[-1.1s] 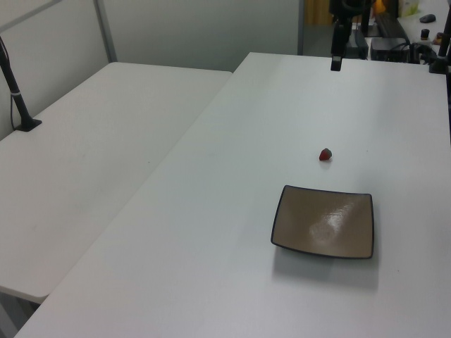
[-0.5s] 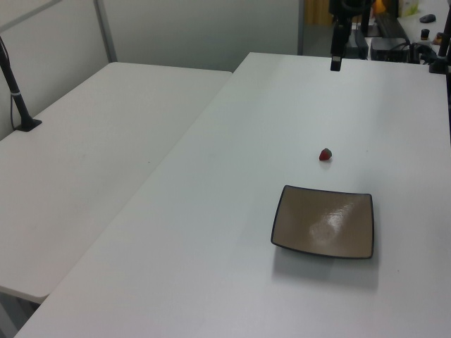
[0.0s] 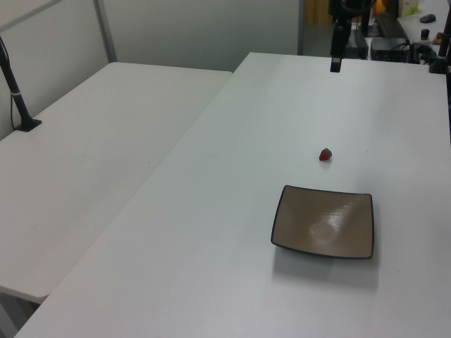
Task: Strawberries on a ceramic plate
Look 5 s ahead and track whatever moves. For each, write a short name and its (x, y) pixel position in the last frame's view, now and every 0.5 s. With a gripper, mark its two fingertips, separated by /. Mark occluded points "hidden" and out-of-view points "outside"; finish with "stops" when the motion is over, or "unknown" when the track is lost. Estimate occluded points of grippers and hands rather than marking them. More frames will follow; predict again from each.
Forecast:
red strawberry: (326, 155) (326, 155) (326, 155) (326, 155) (326, 155) (326, 155) (326, 155) (325, 155) (329, 142) (339, 115) (345, 112)
gripper: (340, 59)/(335, 72) (331, 67)/(341, 80) (330, 76)/(342, 89) (329, 97)/(340, 109) (327, 115)/(338, 129) (323, 132)/(333, 147) (321, 144)/(332, 160) (323, 154)/(329, 162) (326, 152)/(330, 158) (340, 111)/(344, 116) (344, 113)/(349, 119)

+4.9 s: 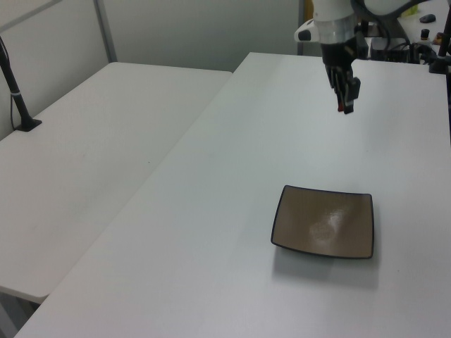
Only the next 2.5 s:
red strawberry: (345, 105) (347, 137) (329, 189) (321, 221) (321, 229) (321, 231)
gripper: (344, 107)/(349, 112) (347, 140)/(351, 146) (328, 193)/(329, 201) (322, 224)/(322, 232) (319, 214)/(319, 233) (306, 160)/(298, 180)

